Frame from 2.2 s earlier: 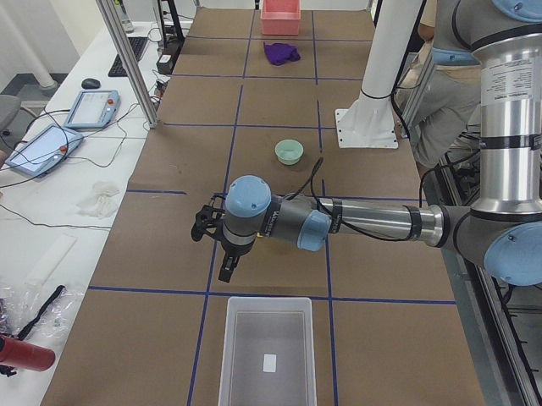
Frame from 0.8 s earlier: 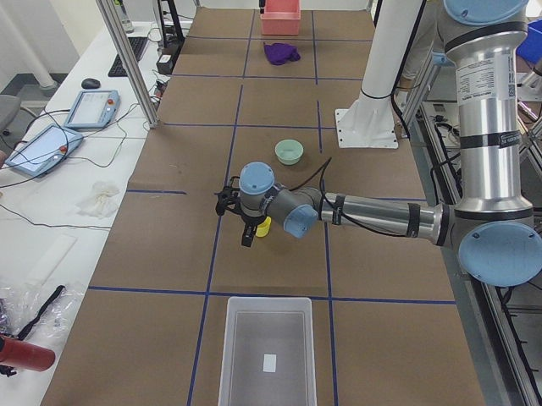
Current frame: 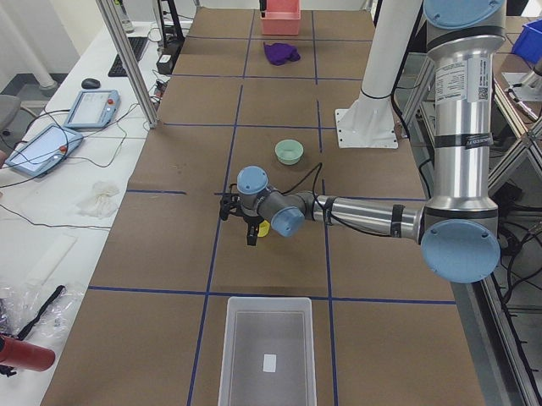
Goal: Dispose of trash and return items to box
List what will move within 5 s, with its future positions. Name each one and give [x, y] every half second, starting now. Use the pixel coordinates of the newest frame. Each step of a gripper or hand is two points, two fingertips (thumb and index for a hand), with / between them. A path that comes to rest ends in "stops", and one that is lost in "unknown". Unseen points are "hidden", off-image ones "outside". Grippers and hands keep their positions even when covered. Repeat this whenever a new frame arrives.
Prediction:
yellow cup: [260, 226] [260, 226] [260, 226] [258, 223] [254, 241] [249, 287] [248, 320] [255, 322] [260, 326] stops
robot's left gripper: [253, 243]/[257, 220] [257, 245]/[261, 223] [254, 245]/[258, 226] [254, 237]/[254, 234] [243, 217]/[243, 216] [226, 274]/[227, 273] [242, 332]/[242, 330] [253, 332]/[253, 330] [258, 335]/[258, 334] [258, 339]/[259, 335] [242, 328]/[248, 309]
robot's right gripper: [263, 19]/[262, 13] [264, 19]/[262, 13] [264, 19]/[262, 14] [264, 19]/[262, 14] [263, 20]/[262, 14] [265, 27]/[263, 22] [265, 37]/[264, 32] [267, 41]/[266, 35] [269, 45]/[268, 39] [270, 47]/[269, 41] [279, 50]/[278, 42]

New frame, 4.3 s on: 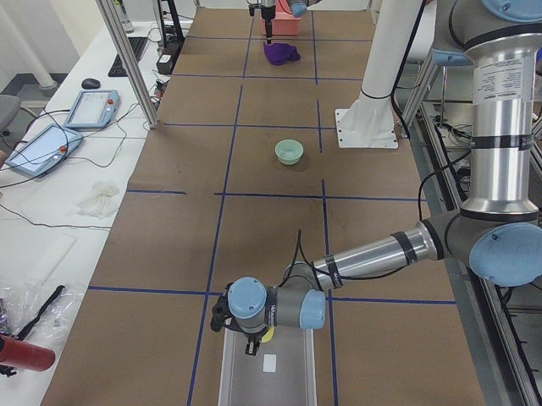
pale green bowl: [289, 152] [289, 152] [289, 152] [289, 152] [289, 152] [289, 152] [289, 152] [289, 152] [288, 152] [281, 146] [275, 141]
purple cloth: [281, 53] [281, 53] [281, 53] [280, 51] [275, 42] [271, 31] [269, 8] [277, 5] [284, 3] [283, 8] [283, 12]
white chair: hidden hidden hidden [455, 107] [460, 131] [465, 158] [474, 207] [472, 212] [471, 216] stops
hand on the left: outside outside outside [454, 78]/[458, 82] [462, 101]/[465, 106] [471, 129]/[473, 136] [483, 189]/[486, 198] [480, 206]/[484, 214] [478, 217]/[482, 226] [471, 191]/[476, 198] [464, 164]/[470, 171]
robot's left gripper: [259, 338]/[259, 337] [249, 335]/[254, 321] [224, 301]/[235, 276] [210, 250]/[218, 226] [230, 198]/[233, 176] [257, 167]/[256, 148] [272, 161]/[269, 144] [279, 160]/[277, 143] [287, 165]/[285, 149] [289, 168]/[287, 156] [287, 159]/[287, 158]
robot's right gripper: [269, 46]/[268, 40] [276, 50]/[275, 42] [283, 51]/[283, 43] [285, 53]/[285, 48] [283, 49]/[283, 48] [272, 23]/[272, 23] outside outside outside outside outside

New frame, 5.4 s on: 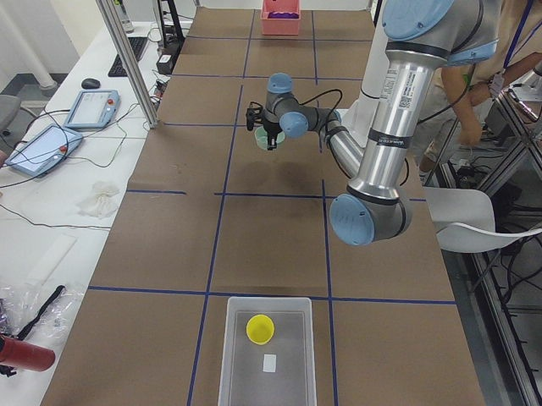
pale green bowl: [269, 137] [255, 195] [241, 253] hidden hidden [263, 375] [263, 382] [263, 390] stops
hand on the left: [458, 141]/[465, 147] outside outside outside [426, 115]/[426, 122] [423, 114]/[422, 120] outside outside outside outside outside
robot's left gripper: [268, 151]/[268, 150] [240, 172]/[240, 171] [219, 254]/[220, 253] [234, 333]/[234, 332] [252, 385]/[252, 384] [265, 404]/[265, 404] [261, 404]/[261, 400] [240, 355]/[243, 329] [232, 270]/[241, 240] [237, 236]/[244, 210] [257, 253]/[261, 226]
robot's right gripper: [274, 3]/outside [271, 5]/outside [269, 5]/outside [269, 6]/outside [269, 7]/[268, 1] [269, 7]/[268, 1] [269, 8]/[268, 1] [269, 8]/[267, 2] [268, 10]/[266, 3] stops

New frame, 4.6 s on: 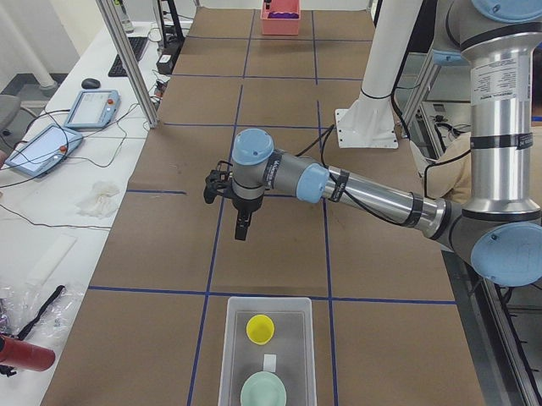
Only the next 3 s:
robot's left gripper: [241, 239]/[248, 213] [259, 255]/[263, 228] [253, 253]/[260, 227] [237, 255]/[248, 230] [236, 260]/[246, 234] stops

